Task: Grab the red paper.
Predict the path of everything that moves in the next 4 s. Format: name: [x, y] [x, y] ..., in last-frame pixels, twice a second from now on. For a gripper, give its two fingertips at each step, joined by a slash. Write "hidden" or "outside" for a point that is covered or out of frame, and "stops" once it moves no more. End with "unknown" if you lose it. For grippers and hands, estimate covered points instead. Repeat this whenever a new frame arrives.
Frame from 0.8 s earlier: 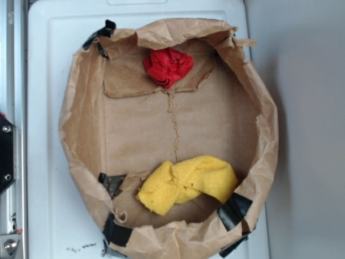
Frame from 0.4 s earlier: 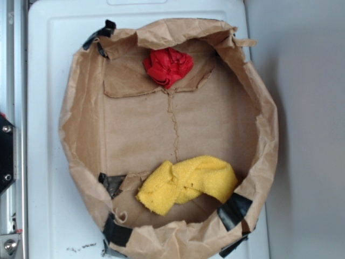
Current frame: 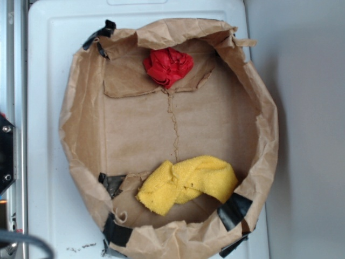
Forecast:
black robot gripper: outside [106, 177]/[104, 98] [124, 158]/[114, 87] [142, 140]/[124, 76] [162, 119]/[134, 69] [180, 99]/[145, 67] [180, 90]/[149, 66] [179, 80]/[153, 64] [179, 71]/[156, 63]

